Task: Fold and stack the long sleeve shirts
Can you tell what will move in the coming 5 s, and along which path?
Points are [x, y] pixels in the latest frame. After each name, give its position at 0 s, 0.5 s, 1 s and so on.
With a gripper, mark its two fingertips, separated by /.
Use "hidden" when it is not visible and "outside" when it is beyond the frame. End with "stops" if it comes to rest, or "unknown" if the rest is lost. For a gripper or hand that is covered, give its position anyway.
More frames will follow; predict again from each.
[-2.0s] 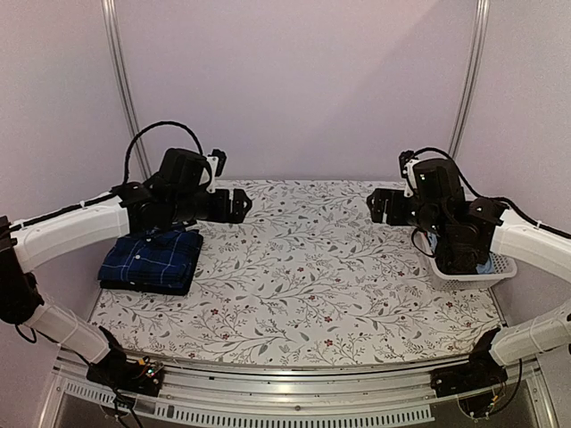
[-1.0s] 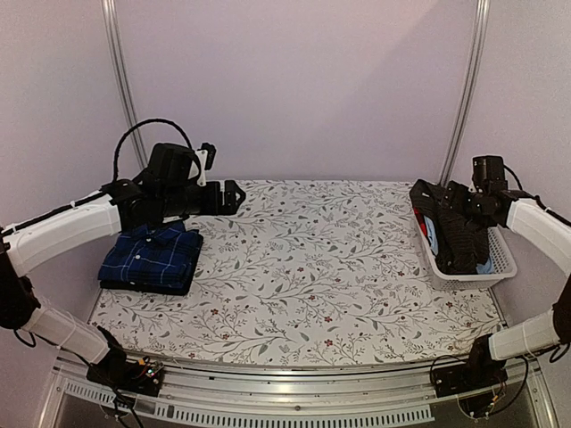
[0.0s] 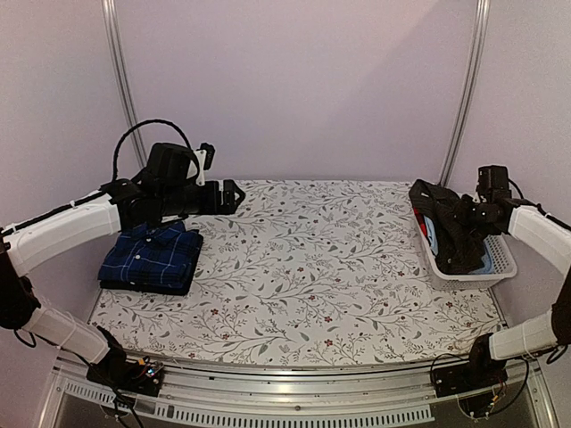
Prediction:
dark pinstriped shirt: [452, 225] [446, 195] [380, 167] [298, 221] [296, 247] [300, 263] [315, 260] [329, 257] [327, 262] [325, 266] [324, 266]
robot's left gripper: [210, 197]/[243, 195] [212, 197]/[244, 195] [213, 193]/[245, 192] [208, 191]/[240, 189] [209, 227]/[239, 225] [216, 258]/[245, 254] [252, 257]/[254, 257] [281, 202]/[288, 201] [253, 222]/[273, 218] [286, 239]/[309, 236] [294, 243]/[307, 243]
robot's right gripper: [462, 216]/[462, 216] [451, 147]/[451, 147] [370, 94]/[370, 94] [318, 162]/[318, 162] [330, 231]/[356, 226] [320, 244]/[348, 236] [342, 241]/[342, 241] [335, 232]/[335, 232] [280, 268]/[304, 258] [332, 229]/[360, 227] [324, 236]/[349, 232]

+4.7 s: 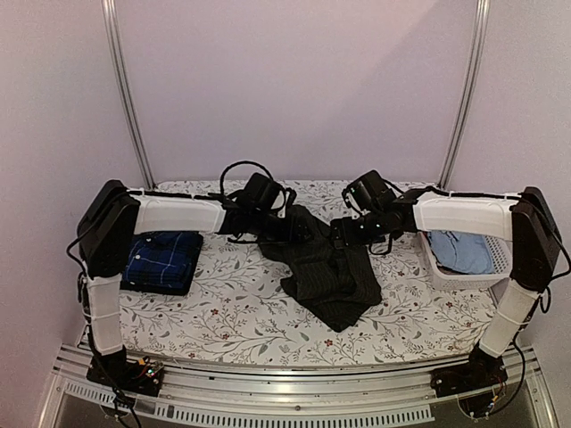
dark pinstriped shirt: [325, 266] [324, 266] [320, 264] [319, 252] [321, 243] [314, 246] [302, 254] [298, 253] [294, 250] [288, 244] [283, 238]
robot's left gripper: [291, 239]/[313, 237] [297, 243]/[302, 243] [288, 230]/[288, 230] [253, 198]/[253, 198] [238, 187]/[242, 186] [261, 188]/[280, 186] [263, 193]/[279, 193] [256, 195]/[256, 195] [227, 200]/[227, 200] [220, 189]/[220, 189] [206, 167]/[206, 167]
robot's right gripper: [331, 239]/[360, 235] [327, 242]/[346, 238] [347, 232]/[348, 232] [382, 191]/[382, 191] [404, 167]/[404, 167] [300, 146]/[300, 146] [269, 168]/[269, 168] [265, 182]/[281, 182] [317, 201]/[338, 199] [316, 231]/[334, 227] [345, 223]/[345, 223]

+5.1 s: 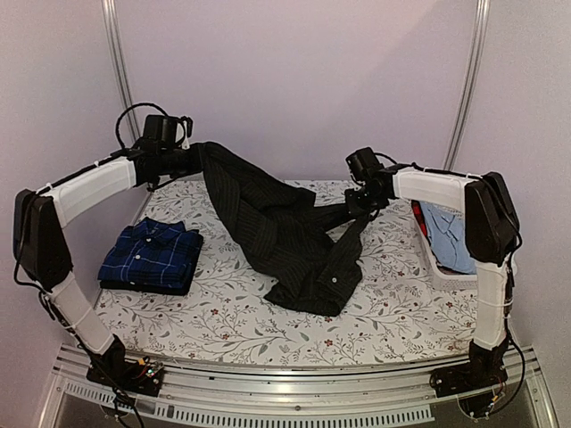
dark pinstriped shirt: [284, 235] [293, 224] [301, 219] [303, 222] [303, 225] [303, 225] [303, 228] [301, 244] [299, 263] stops
robot's left gripper: [206, 161]/[206, 161] [197, 155]/[197, 155] [183, 171]/[183, 171] [185, 175]/[204, 169] [236, 213]/[260, 212] [268, 253]/[295, 259] [273, 280]/[273, 280] [259, 301]/[259, 301] [240, 338]/[244, 339] [231, 290]/[248, 291] [254, 281]/[269, 284]
robot's right gripper: [359, 206]/[359, 206] [396, 178]/[397, 178] [408, 174]/[409, 174] [387, 173]/[407, 173] [339, 232]/[365, 224] [326, 260]/[352, 251] [334, 266]/[343, 262] [351, 287]/[351, 287] [354, 326]/[367, 323] [325, 295]/[352, 288] [314, 305]/[334, 297]

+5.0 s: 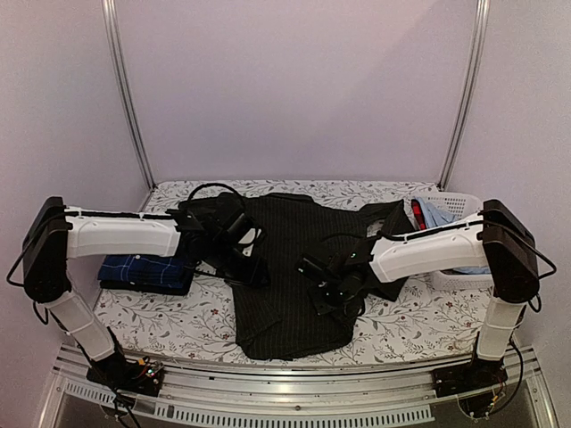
robot's left gripper: [254, 281]/[270, 284] [267, 296]/[284, 302] [271, 313]/[287, 322] [263, 314]/[263, 314] [203, 339]/[207, 340] [206, 299]/[223, 299] [210, 270]/[229, 270] [206, 260]/[223, 256] [195, 255]/[210, 250] [212, 249]/[212, 249] [219, 225]/[221, 225]
robot's right gripper: [316, 306]/[333, 299] [361, 310]/[363, 310] [380, 316]/[402, 315] [331, 293]/[356, 290] [326, 295]/[348, 293] [337, 294]/[358, 294] [334, 280]/[356, 279] [316, 249]/[337, 248] [305, 236]/[325, 234] [285, 237]/[302, 231] [261, 246]/[281, 228]

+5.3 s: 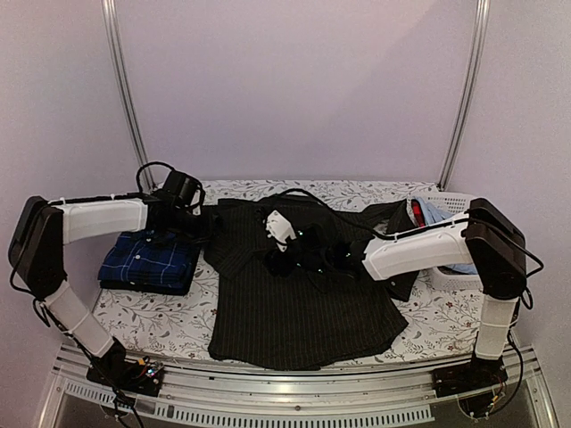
robot's left gripper: [209, 236]/[217, 234] [200, 255]/[209, 253] [212, 244]/[212, 244] [221, 222]/[221, 222] [226, 209]/[226, 209] [232, 206]/[232, 206] [234, 216]/[234, 216] [230, 224]/[234, 221] [221, 223]/[230, 218] [239, 183]/[248, 181] [275, 197]/[283, 194]
robot's right gripper: [255, 253]/[275, 234] [261, 255]/[282, 237] [258, 259]/[280, 237] [236, 265]/[258, 239] [226, 256]/[254, 229] [224, 240]/[254, 216] [224, 234]/[244, 218] [234, 241]/[234, 241] [269, 265]/[269, 265] [284, 280]/[284, 280] [298, 302]/[298, 302]

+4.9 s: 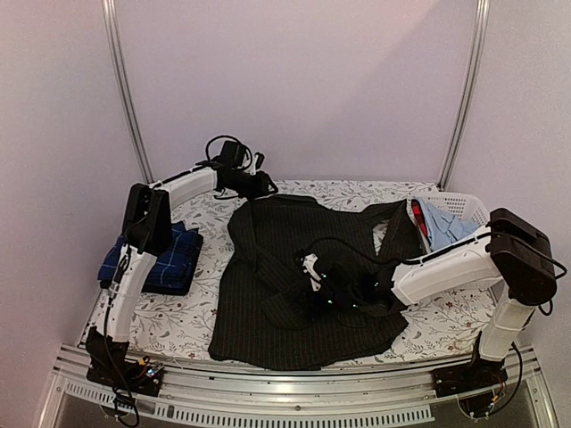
dark pinstriped shirt: [308, 279] [313, 285] [315, 287] [311, 284] [307, 283] [307, 283] [321, 284] [329, 282] [332, 279] [330, 276] [329, 274]
robot's left gripper: [269, 193]/[278, 191] [287, 213]/[294, 209] [268, 211]/[275, 207] [256, 194]/[264, 187] [256, 164]/[263, 157] [246, 185]/[255, 179] [248, 225]/[259, 221] [259, 230]/[269, 227] [259, 252]/[270, 249] [250, 247]/[264, 245] [245, 241]/[260, 239]
robot's right gripper: [297, 299]/[297, 299] [308, 320]/[308, 320] [316, 327]/[316, 327] [302, 304]/[302, 304] [291, 262]/[291, 262] [297, 227]/[297, 227] [324, 237]/[324, 237] [338, 231]/[338, 231] [295, 163]/[295, 163] [283, 118]/[283, 118] [263, 136]/[263, 136]

